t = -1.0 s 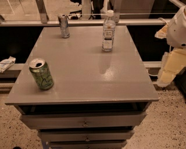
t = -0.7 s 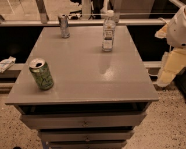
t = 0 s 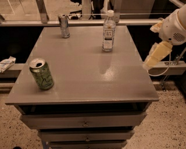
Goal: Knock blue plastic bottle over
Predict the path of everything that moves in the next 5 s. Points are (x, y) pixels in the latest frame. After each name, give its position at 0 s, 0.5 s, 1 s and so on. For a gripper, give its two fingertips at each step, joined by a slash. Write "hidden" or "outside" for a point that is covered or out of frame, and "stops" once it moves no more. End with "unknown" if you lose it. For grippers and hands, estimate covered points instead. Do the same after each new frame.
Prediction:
clear plastic bottle with blue label: (108, 33) (108, 33) (108, 33) (108, 33) (108, 32) (107, 30) (106, 26) (105, 34) (103, 47) (103, 54) (103, 59)
robot gripper with yellow fingers: (146, 68)/(151, 29) (130, 53)/(143, 22) (117, 43)/(131, 18) (109, 39)/(123, 19) (104, 36)/(115, 20) (100, 33)/(107, 23) (99, 30)/(101, 22) (99, 41)/(98, 31) (100, 56)/(95, 44) (100, 64)/(95, 50) (104, 69)/(92, 51)

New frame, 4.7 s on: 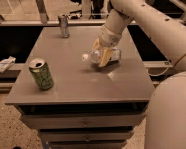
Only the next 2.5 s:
clear plastic bottle with blue label: (103, 56) (102, 61) (102, 63) stops
robot gripper with yellow fingers: (101, 66)/(94, 53) (106, 71)/(91, 50) (109, 73)/(89, 48) (112, 72)/(92, 44) (124, 61)/(112, 31) (134, 52)/(128, 20)

